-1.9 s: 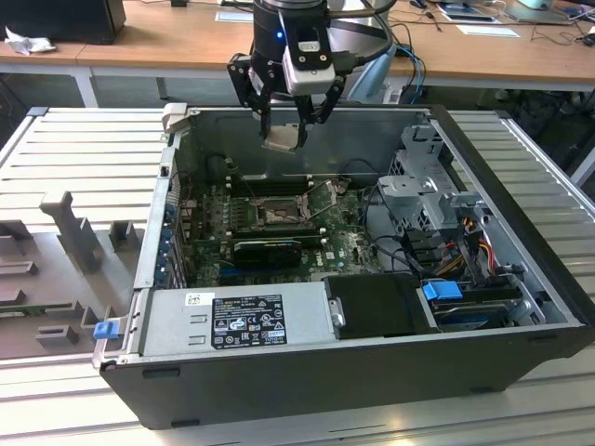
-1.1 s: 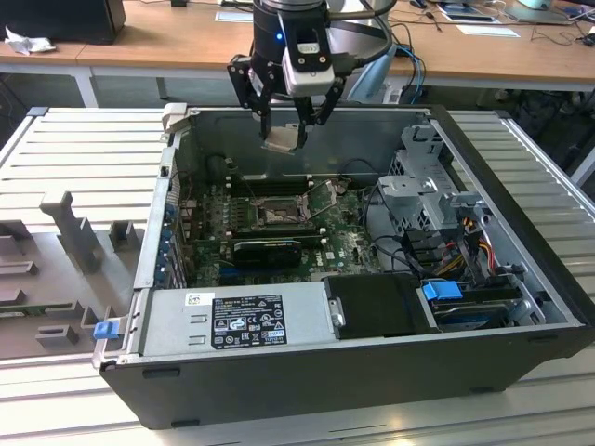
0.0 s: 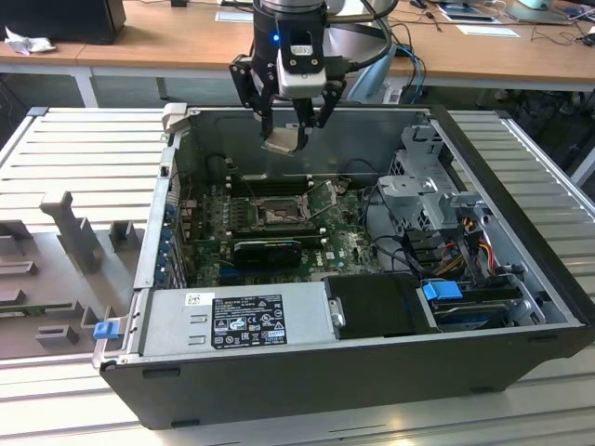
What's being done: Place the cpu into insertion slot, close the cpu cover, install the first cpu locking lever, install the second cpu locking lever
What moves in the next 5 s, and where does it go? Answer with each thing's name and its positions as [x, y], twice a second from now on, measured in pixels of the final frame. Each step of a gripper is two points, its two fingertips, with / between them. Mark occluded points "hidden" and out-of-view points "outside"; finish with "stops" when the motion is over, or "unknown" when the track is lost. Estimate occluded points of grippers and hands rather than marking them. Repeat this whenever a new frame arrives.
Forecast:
gripper: [299, 147]/[269, 138] [300, 148]/[272, 138] [300, 149]/[273, 138] [300, 151]/[273, 140] [300, 152]/[273, 140] [300, 154]/[275, 140] [300, 154]/[276, 140] [300, 155]/[277, 140] stops

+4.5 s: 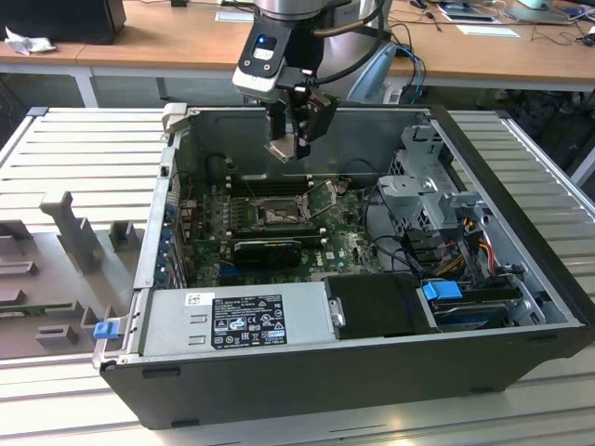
silver square cpu: [285, 148] [285, 148] [286, 151] [286, 156] [287, 159] [287, 161] [287, 162] [287, 162] [287, 165] [287, 169] [287, 175]
gripper: [299, 157]/[280, 141] [299, 158]/[281, 142] [299, 161]/[281, 144] [298, 167]/[282, 149] [297, 170]/[284, 152] [296, 172]/[285, 153] [295, 174]/[286, 154] [295, 175]/[287, 155] [294, 176]/[288, 157] [292, 183]/[288, 163] [292, 188]/[287, 168]

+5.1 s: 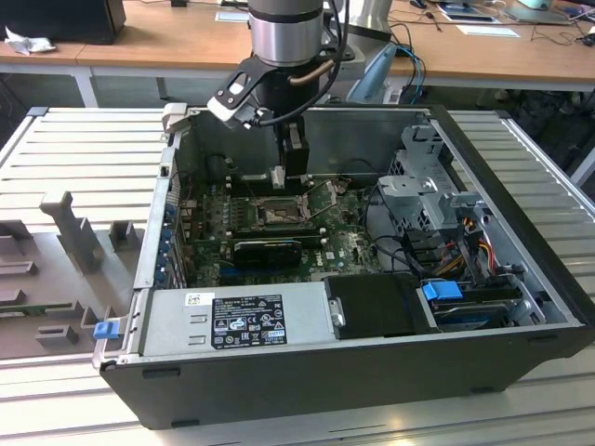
silver square cpu: [287, 177] [287, 180] [286, 183] [284, 187] [283, 188] [283, 189] [283, 190] [282, 192] stops
gripper: [292, 189]/[287, 169] [291, 192]/[287, 172] [290, 196]/[286, 176] [289, 199]/[284, 179] [288, 200]/[284, 180] [288, 201]/[283, 182] [287, 202]/[283, 183] [287, 204]/[283, 184] [287, 205]/[283, 185] stops

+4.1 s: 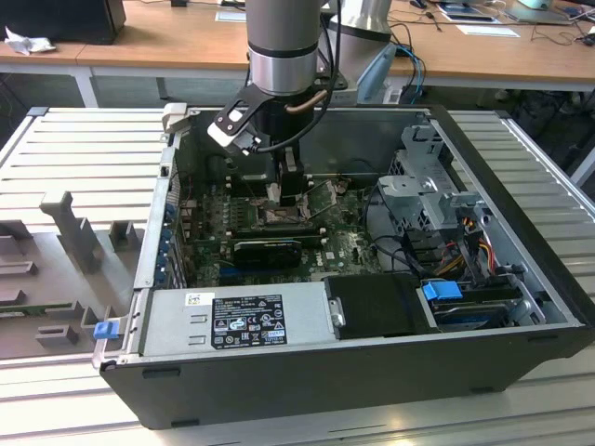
silver square cpu: [282, 193] [282, 195] [282, 197] [282, 198] [283, 200] [283, 204] [282, 206] stops
gripper: [287, 205]/[283, 185] [286, 207]/[282, 187] [285, 210]/[281, 190] [287, 212]/[283, 193] [286, 212]/[283, 193] [286, 214]/[283, 195] [285, 217]/[282, 198] stops

